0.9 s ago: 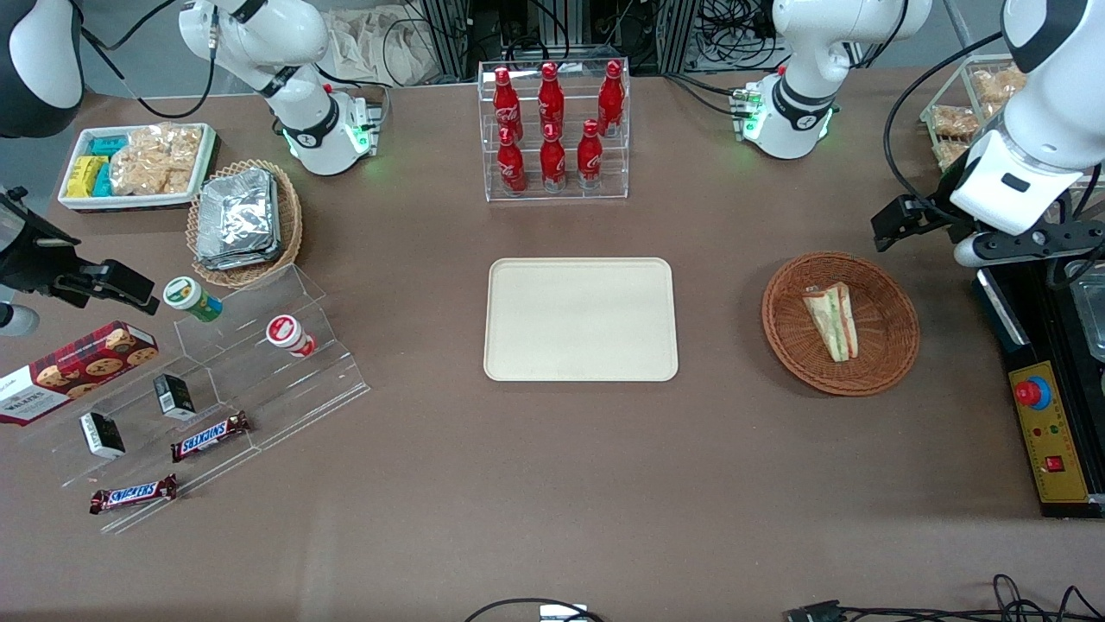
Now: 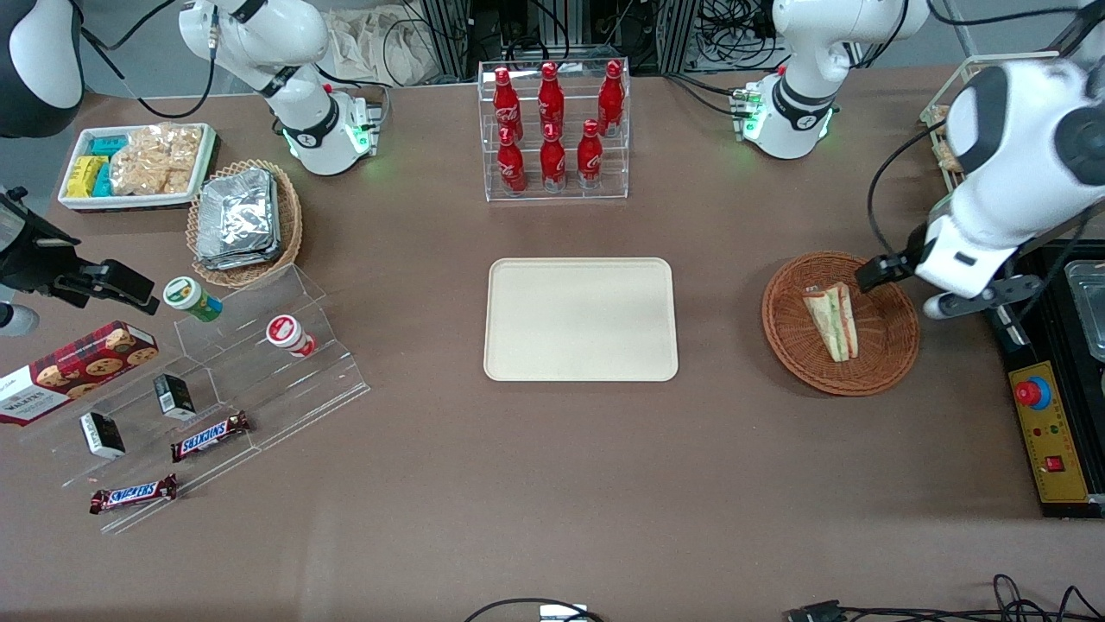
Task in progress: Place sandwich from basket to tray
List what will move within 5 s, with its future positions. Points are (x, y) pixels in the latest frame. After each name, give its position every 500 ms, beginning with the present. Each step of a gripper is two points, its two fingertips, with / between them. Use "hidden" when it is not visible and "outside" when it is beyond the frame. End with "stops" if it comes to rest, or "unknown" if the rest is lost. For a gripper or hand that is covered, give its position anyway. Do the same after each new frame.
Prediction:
wrapped triangular sandwich: (834, 321) (834, 321) (834, 321) (834, 321) (882, 286) (920, 248) (767, 269) (678, 296) (641, 324) (634, 339) (634, 339)
gripper: (864, 287)/(919, 273) (826, 319)/(870, 305) (814, 321)/(852, 309) (824, 318)/(839, 313) (882, 276)/(892, 273) (917, 238)/(930, 236) (744, 229)/(758, 230) (658, 258)/(670, 257) (630, 311)/(640, 310) (630, 329)/(639, 329) (621, 331)/(649, 329)

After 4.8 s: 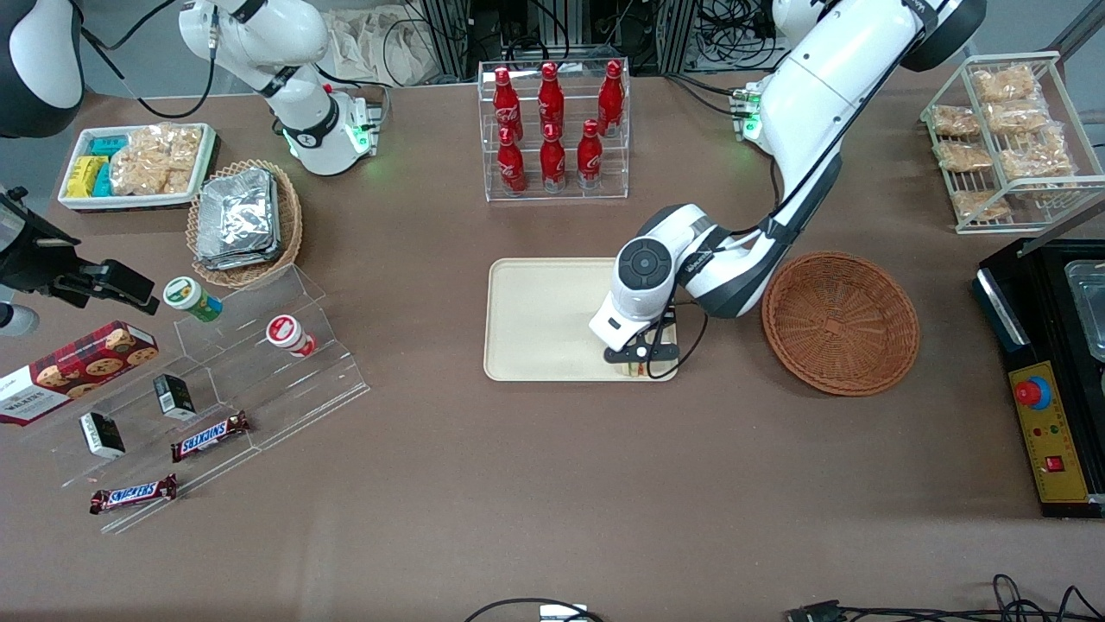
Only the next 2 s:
gripper: (624, 330)/(644, 329) (618, 328)/(667, 323) (690, 298)/(751, 289) (873, 294)/(941, 283) (926, 270)/(992, 261)

